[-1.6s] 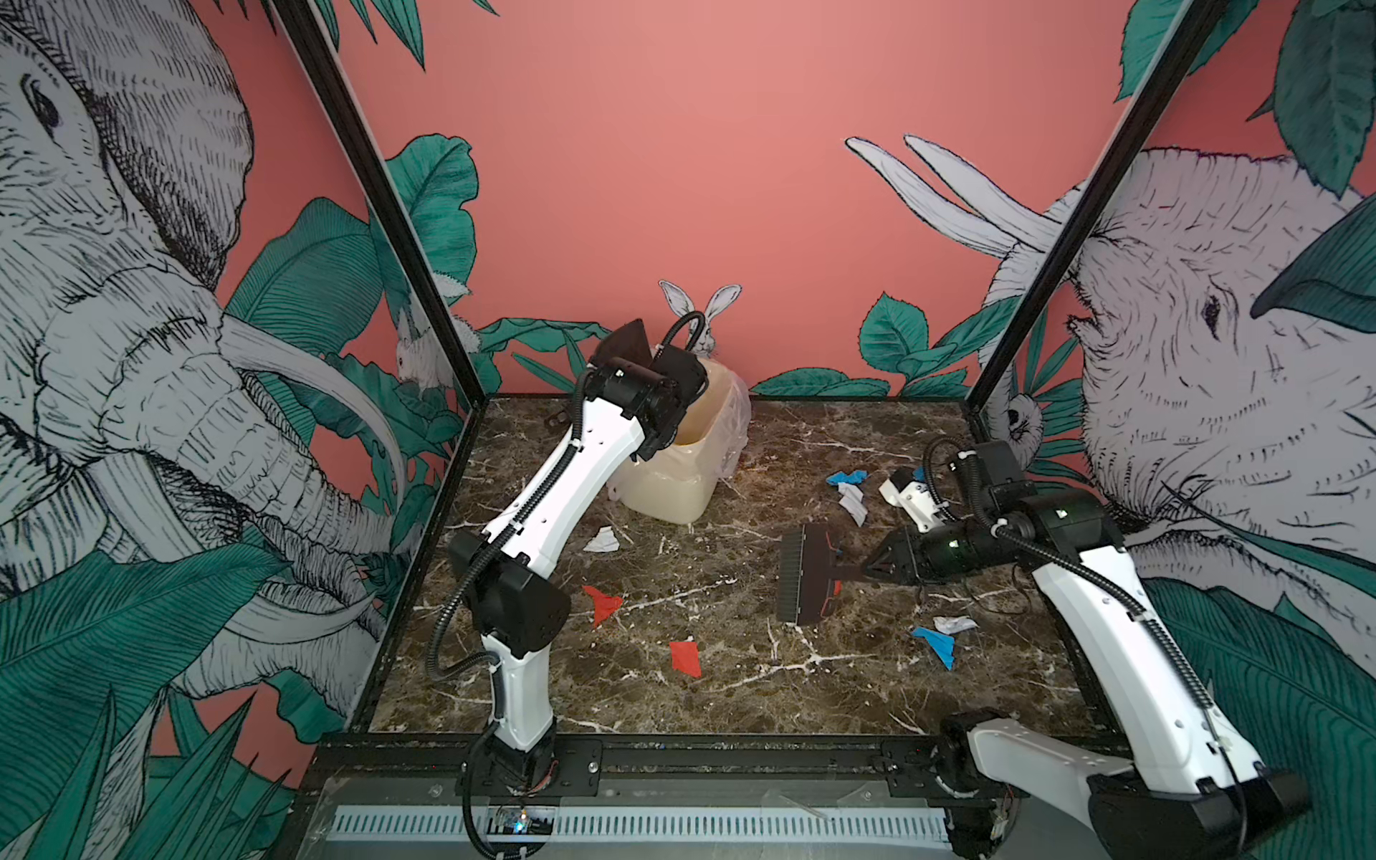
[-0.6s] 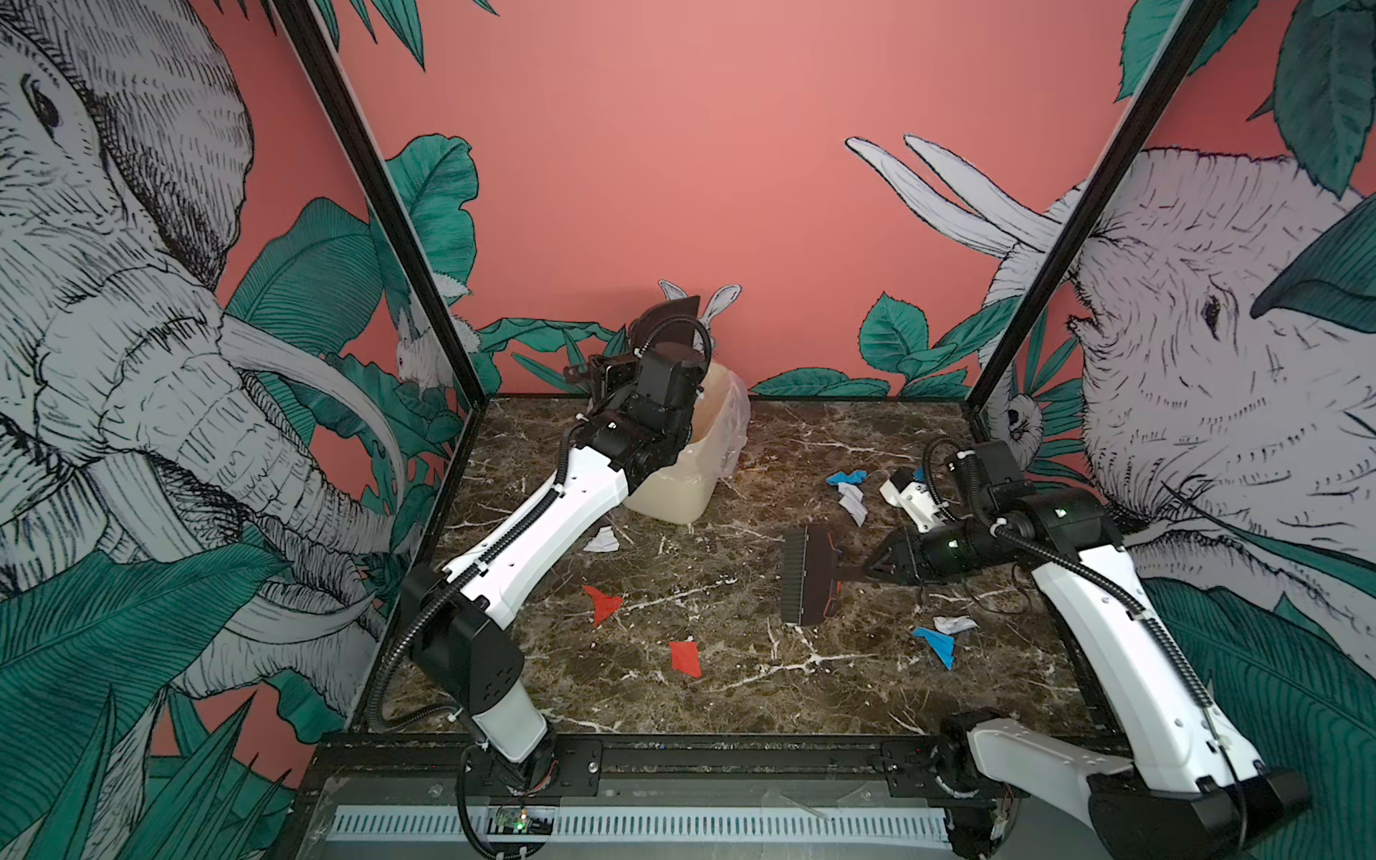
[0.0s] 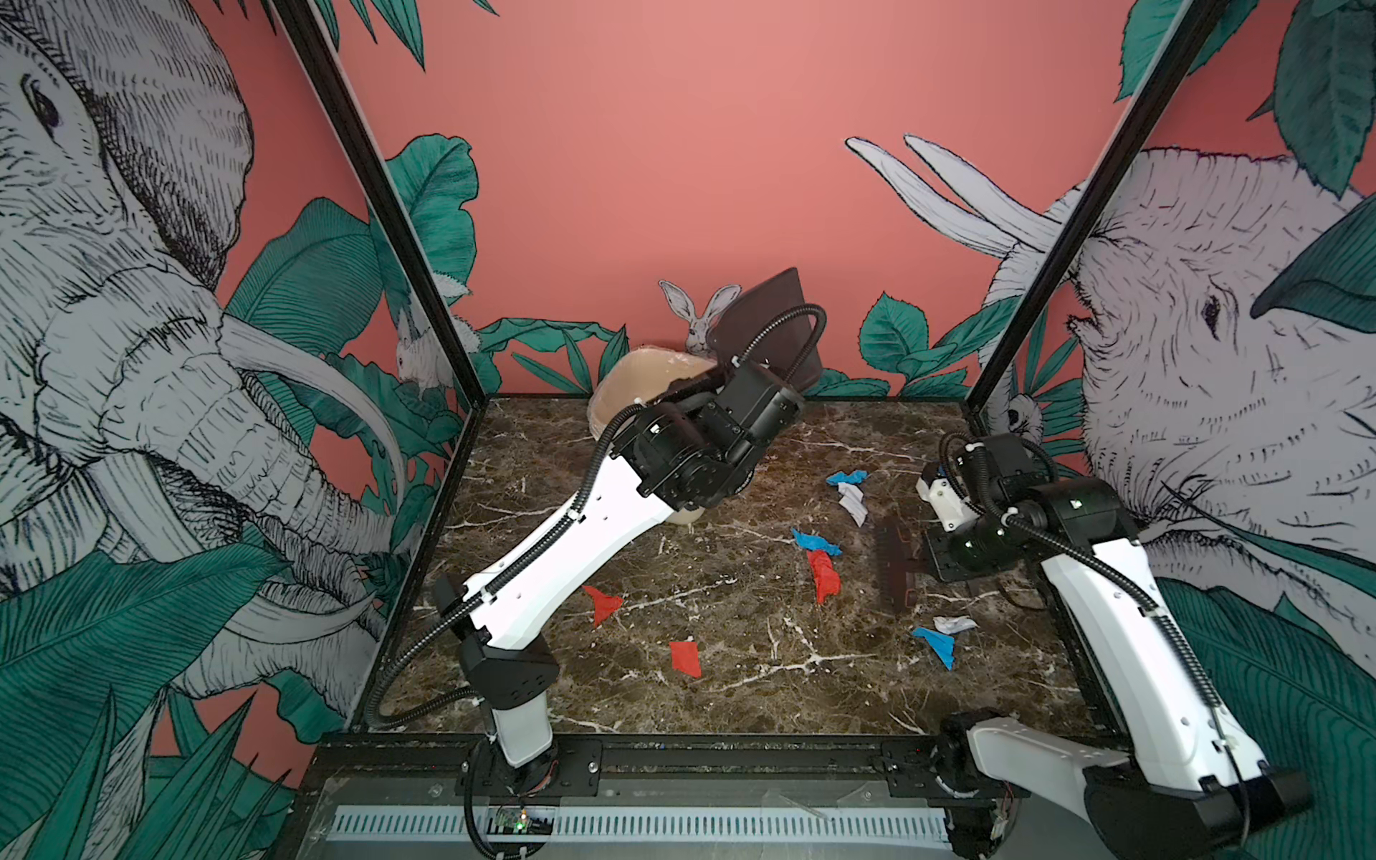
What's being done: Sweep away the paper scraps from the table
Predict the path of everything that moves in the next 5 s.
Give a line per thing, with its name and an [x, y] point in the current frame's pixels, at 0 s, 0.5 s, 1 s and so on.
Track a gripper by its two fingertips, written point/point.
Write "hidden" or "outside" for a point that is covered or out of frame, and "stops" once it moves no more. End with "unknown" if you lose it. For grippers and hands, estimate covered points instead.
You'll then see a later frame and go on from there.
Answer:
dark brown dustpan: [759, 340] [760, 454] [760, 543] [760, 565] [764, 579] [770, 602] [774, 635] [774, 667] stops
dark brown hand brush: [901, 563] [941, 562] [971, 567] [965, 583] [958, 600] [945, 613] [920, 618] [888, 621] [895, 618] [900, 628] [893, 631]
blue paper scrap: [935, 645] [935, 645] [935, 645] [935, 645] [924, 645] [916, 645] [897, 647] [859, 652] [849, 658] stops
white paper scrap: [955, 623] [955, 623] [955, 623] [944, 623] [919, 618] [907, 615] [889, 616] [853, 617] stops
left gripper: [731, 381]/[744, 389] [726, 482]/[736, 492] [722, 562]/[730, 573] [720, 581]/[729, 592] [722, 593]/[730, 604] [727, 611]/[734, 623] [731, 640]/[737, 653] [731, 669]/[735, 682] stops
right gripper: [925, 557]/[925, 570] [947, 551]/[954, 556] [964, 549]/[977, 549] [955, 555]/[968, 555] [947, 570]/[960, 570] [935, 583]/[948, 583] [912, 592]/[924, 595] [889, 602]/[897, 610] stops

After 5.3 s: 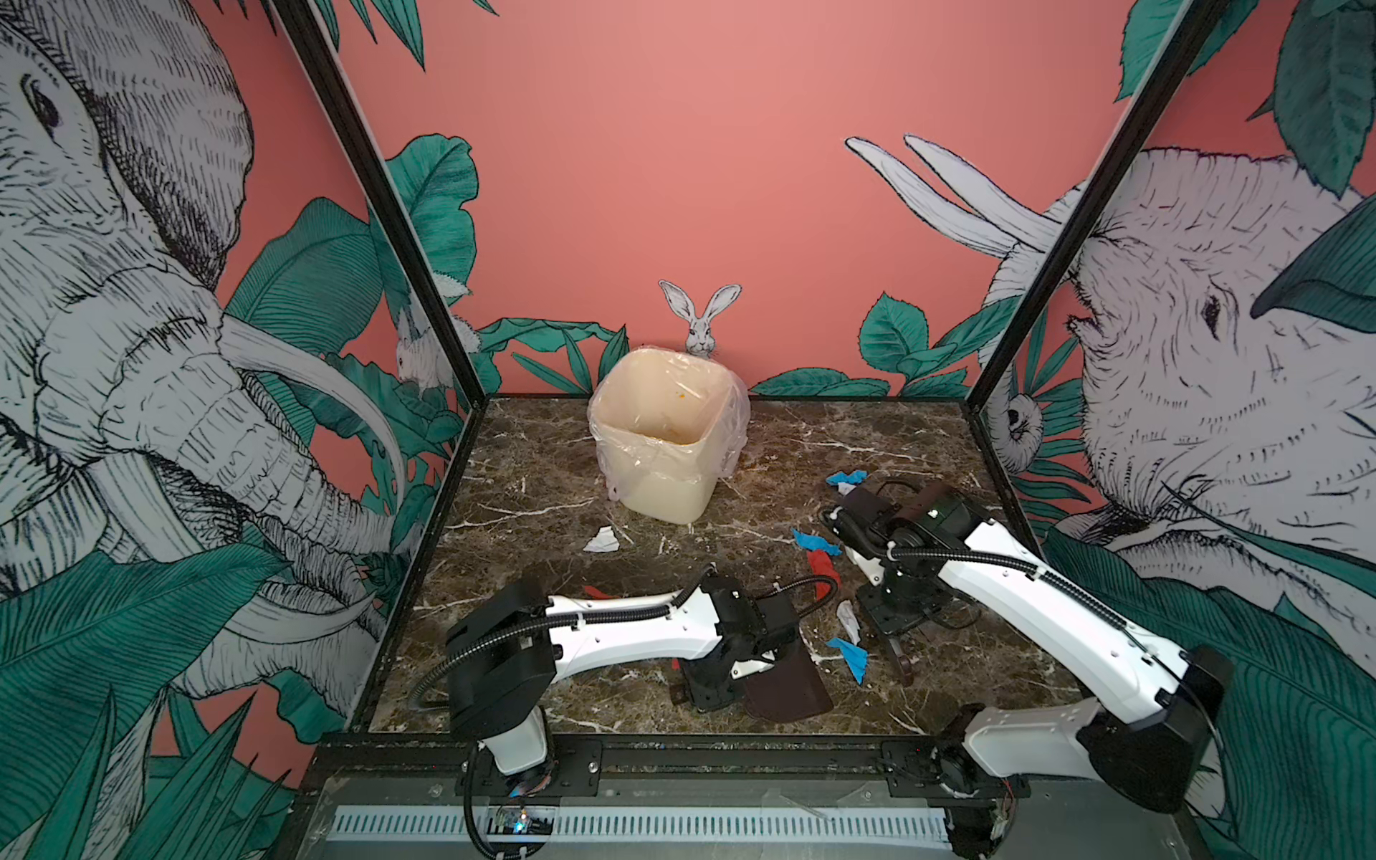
dark brown dustpan: [772, 675] [772, 675] [772, 675] [772, 675] [774, 672] [779, 664] [784, 657] [781, 637] [763, 585] [720, 527] [665, 475]
dark brown hand brush: [888, 632] [845, 639] [845, 632] [848, 628] [852, 623] [853, 611] [853, 599] [867, 579] [866, 593] [854, 593] [844, 593]
blue paper scrap: [849, 658] [819, 662] [806, 657] [799, 653] [800, 653] [796, 656] [792, 660] [789, 638] [770, 576] [731, 518] [677, 471]
white paper scrap: [847, 619] [811, 630] [807, 626] [807, 624] [811, 626] hidden hidden [770, 596] [742, 544] [699, 492] hidden
left gripper: [731, 671]/[735, 684] [731, 671]/[735, 684] [731, 671]/[735, 684] [731, 671]/[735, 684] [732, 669]/[736, 682] [733, 665]/[738, 678] [735, 661]/[739, 674] [732, 649]/[738, 662] [714, 604]/[722, 617] [675, 553]/[684, 565] [623, 503]/[633, 515]
right gripper: [888, 608]/[897, 617] [858, 611]/[866, 619] [859, 604]/[868, 612] [859, 600]/[868, 608] [859, 597]/[868, 606] [864, 590]/[871, 600] [868, 584]/[875, 594] [895, 568]/[897, 580] [897, 580]/[899, 593] [888, 580]/[890, 593] [882, 582]/[884, 595]

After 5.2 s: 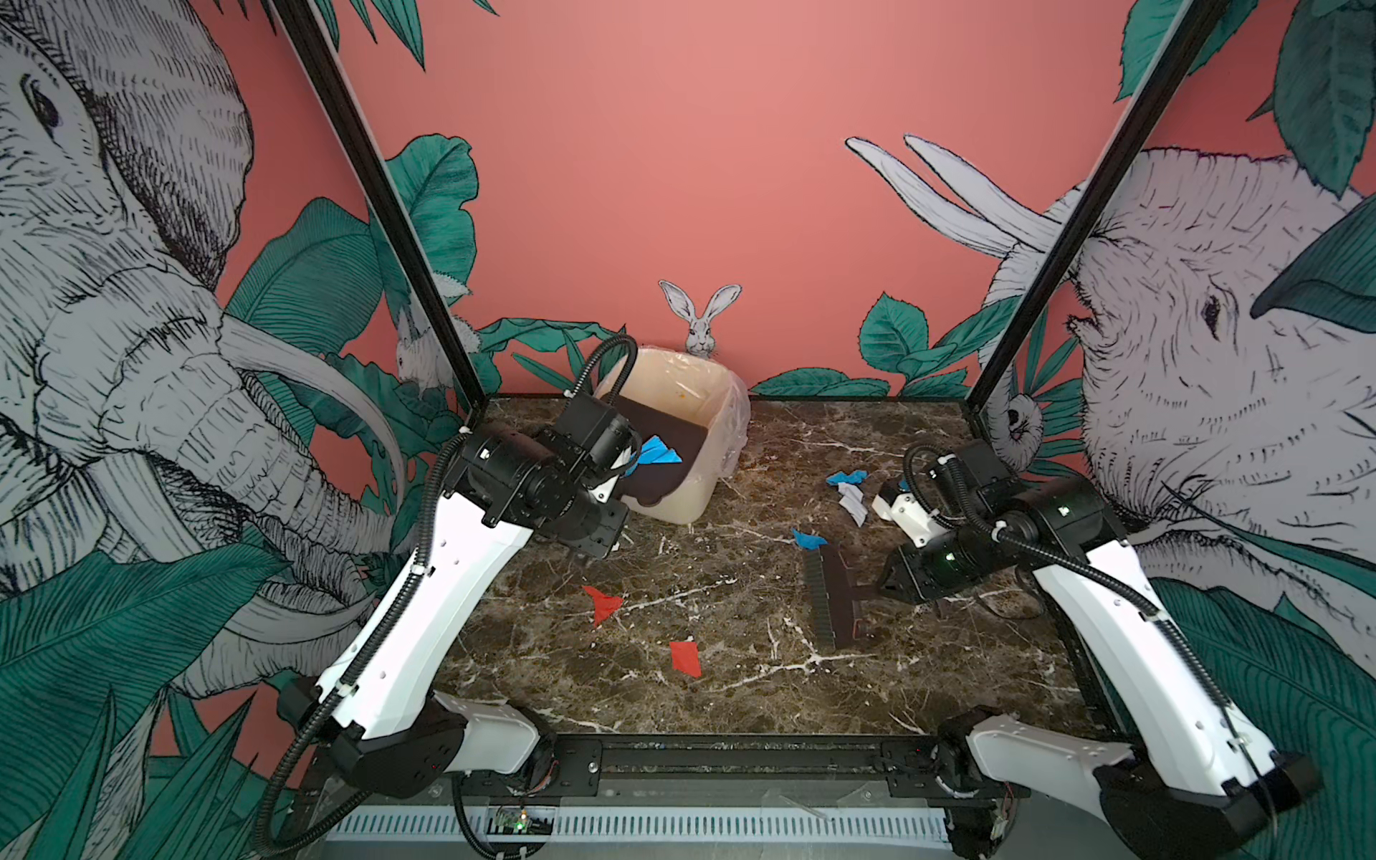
dark brown dustpan: [643, 454] [626, 415] [598, 404] [594, 387] [614, 388] [624, 390] [636, 375] [656, 366] [675, 348] [690, 314] [755, 398]
dark brown hand brush: [841, 593] [835, 597] [829, 603] [828, 608] [829, 615] [828, 614] [828, 613] [828, 614] [835, 608] [854, 591] [888, 573]
blue paper scrap: [656, 451] [632, 414] [604, 405] [600, 391] [622, 400] [638, 408] [662, 406] hidden hidden hidden hidden
white paper scrap: hidden hidden hidden hidden [622, 381] [642, 391] [673, 398] hidden hidden hidden hidden
left gripper: [602, 484]/[613, 494] [583, 443]/[594, 454] [560, 431]/[571, 442] [560, 410]/[571, 421] [585, 408]/[596, 419] [599, 406]/[610, 417] [618, 396]/[626, 405] [632, 389]/[641, 398] [648, 377]/[658, 385] [667, 359]/[679, 365] [723, 438]/[736, 447]
right gripper: [879, 583]/[881, 596] [876, 586]/[878, 599] [871, 592]/[873, 605] [872, 597]/[874, 610] [874, 602]/[876, 614] [871, 599]/[873, 612] [871, 598]/[873, 611] [871, 599]/[873, 612] [876, 594]/[878, 607] [888, 580]/[890, 593] [913, 566]/[915, 578]

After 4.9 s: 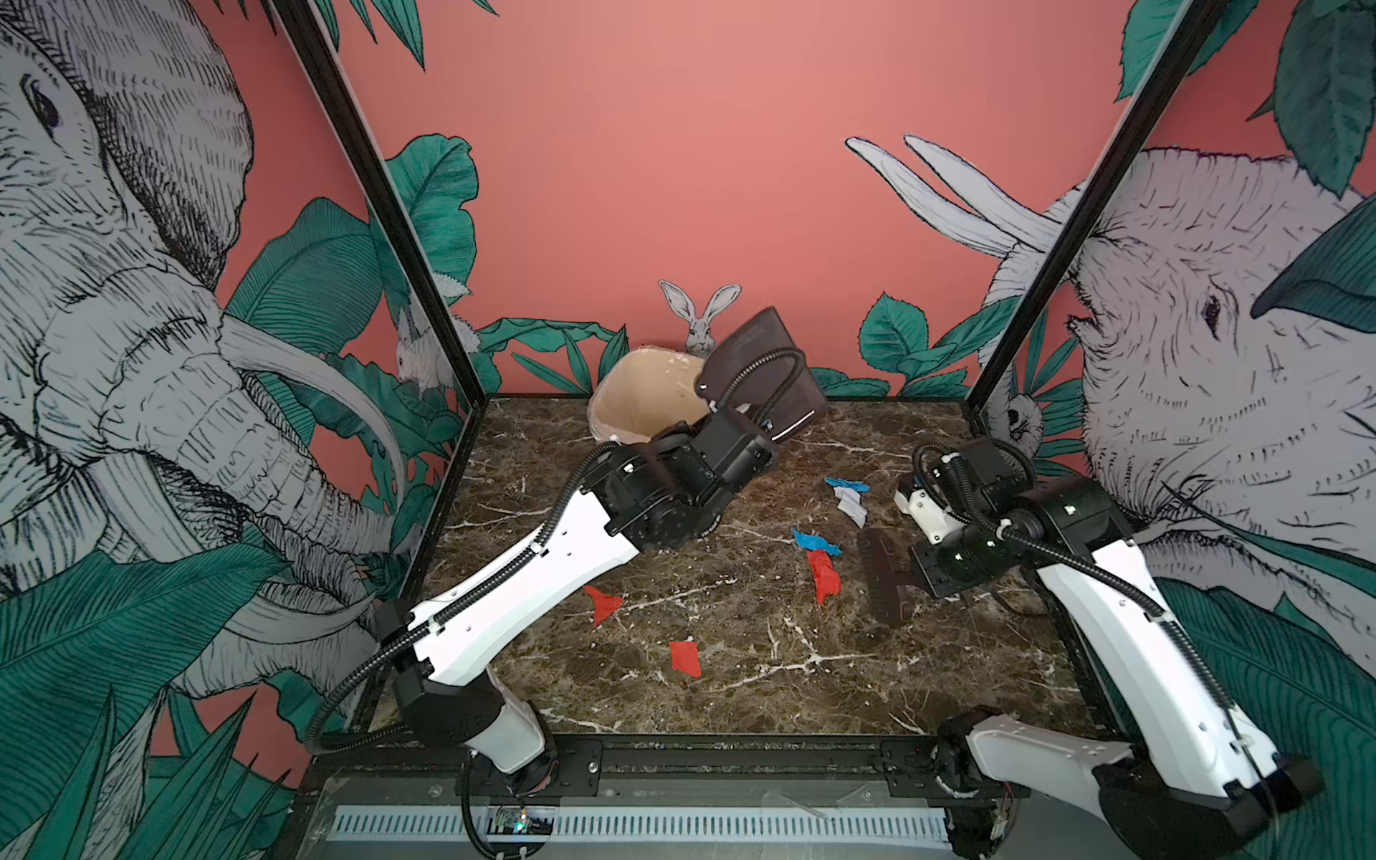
dark brown dustpan: [757, 381] [745, 511] [746, 590] [744, 607] [750, 620] [752, 632] stops
dark brown hand brush: [888, 574] [888, 565] [877, 576] [867, 580] [851, 578] [847, 573] [823, 569] [810, 568] stops
long red paper scrap: [823, 576] [823, 576] [823, 576] [822, 576] [808, 578] [799, 578] [794, 580] [784, 584] stops
left gripper: [725, 421]/[737, 430] [713, 547]/[726, 555] [714, 618]/[724, 627] [712, 633]/[723, 642] [716, 646]/[727, 654] [719, 653]/[730, 663] stops
right gripper: [914, 568]/[916, 580] [906, 554]/[912, 565] [887, 561]/[894, 572] [871, 561]/[880, 570] [848, 559]/[857, 567] [836, 554]/[845, 563] [818, 554]/[826, 563] [808, 556]/[816, 564] stops

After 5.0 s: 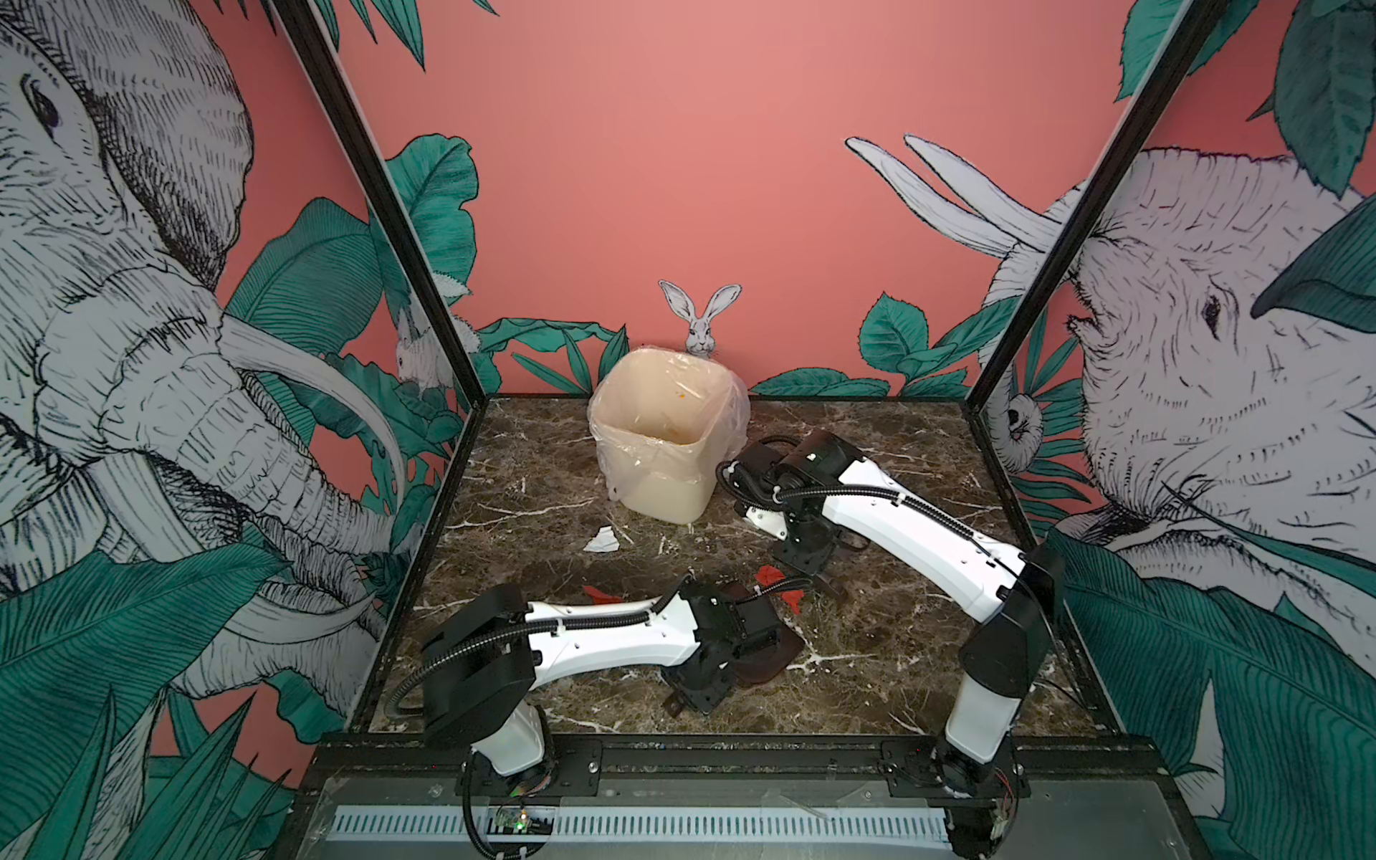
dark brown dustpan: [744, 639] [744, 639] [742, 638] [742, 629] [744, 590] [740, 547] [711, 519] [649, 476] [603, 440] [592, 413] [598, 396]
dark brown hand brush: [802, 568] [796, 571] [776, 587] [797, 553] [834, 532] [836, 566] [831, 569] [825, 567] stops
long red paper scrap: [780, 587] [773, 588] [737, 593] [737, 587] [738, 556] [736, 519] [712, 493] [649, 461] [601, 435] [590, 415] [598, 398]
left gripper: [714, 656]/[725, 666] [712, 656]/[722, 666] [712, 655]/[722, 666] [711, 650]/[722, 660] [709, 619]/[720, 629] [706, 586]/[719, 595] [678, 563]/[691, 572] [619, 524]/[632, 532] [574, 482]/[587, 491] [562, 446]/[575, 456] [570, 422]/[581, 432]
right gripper: [802, 553]/[811, 561] [798, 555]/[806, 563] [787, 567]/[796, 576] [811, 545]/[819, 554] [855, 529]/[861, 539] [862, 555]/[868, 566] stops

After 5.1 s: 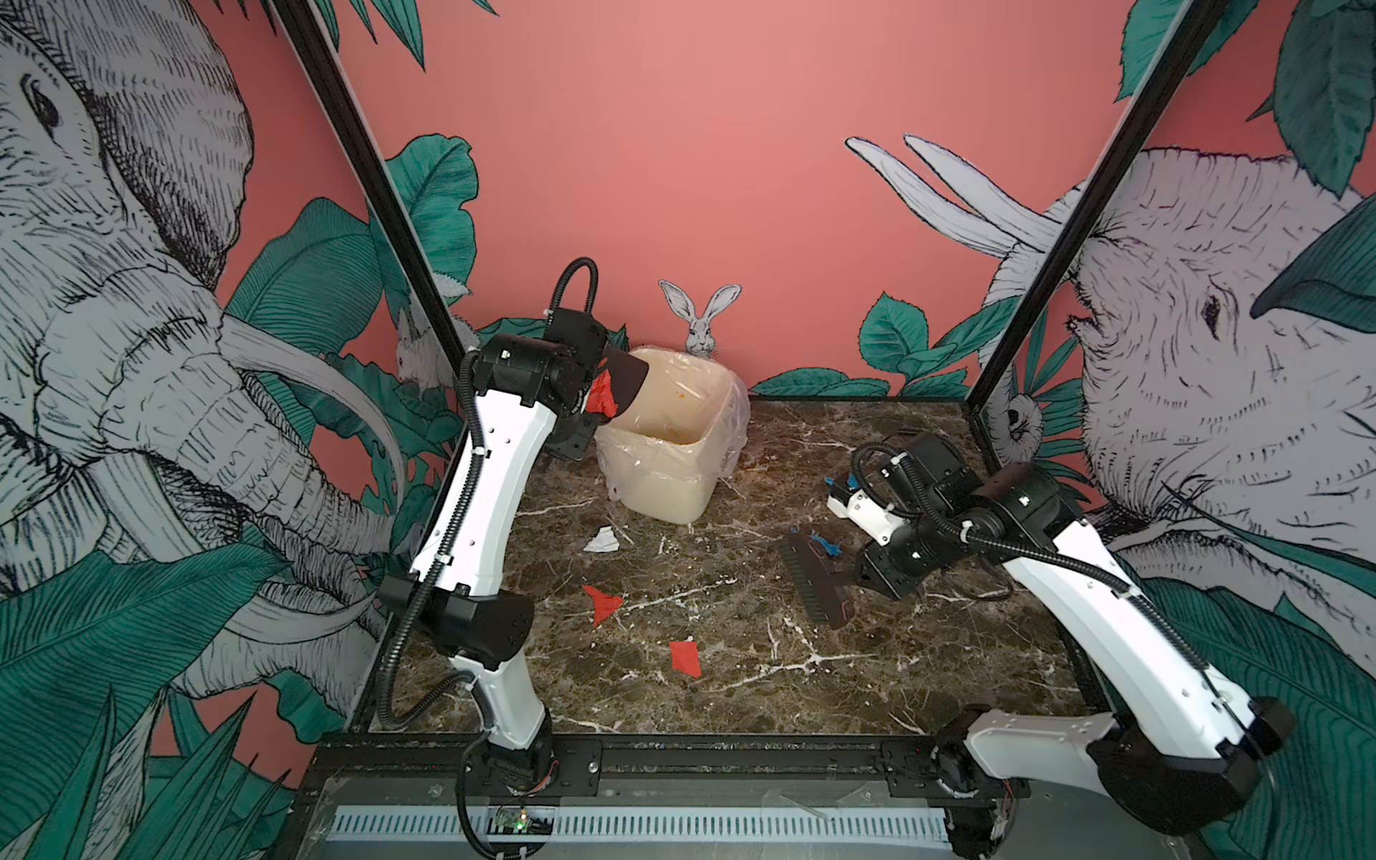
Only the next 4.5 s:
dark brown dustpan: [600, 391] [607, 373] [614, 355] [658, 357] [653, 317] [654, 315] [649, 363] [654, 400] [667, 415] [677, 421]
dark brown hand brush: [821, 578] [821, 581] [821, 584] [823, 587] [830, 584] [788, 608] [720, 633] [693, 638] [712, 636] [787, 634]
left gripper: [572, 415]/[583, 426] [589, 401]/[599, 411] [606, 387]/[615, 395] [634, 383]/[641, 393] [630, 357]/[639, 366] [626, 363]/[639, 370] [619, 412]/[632, 418] [624, 446]/[636, 454] [636, 459]/[649, 468] [645, 464]/[658, 473]
right gripper: [858, 563]/[862, 576] [858, 566]/[862, 579] [858, 569]/[862, 582] [860, 570]/[864, 583] [865, 568]/[869, 581] [830, 592]/[835, 604] [766, 611]/[771, 622] [737, 609]/[742, 620] [753, 603]/[759, 614] [826, 600]/[832, 611]

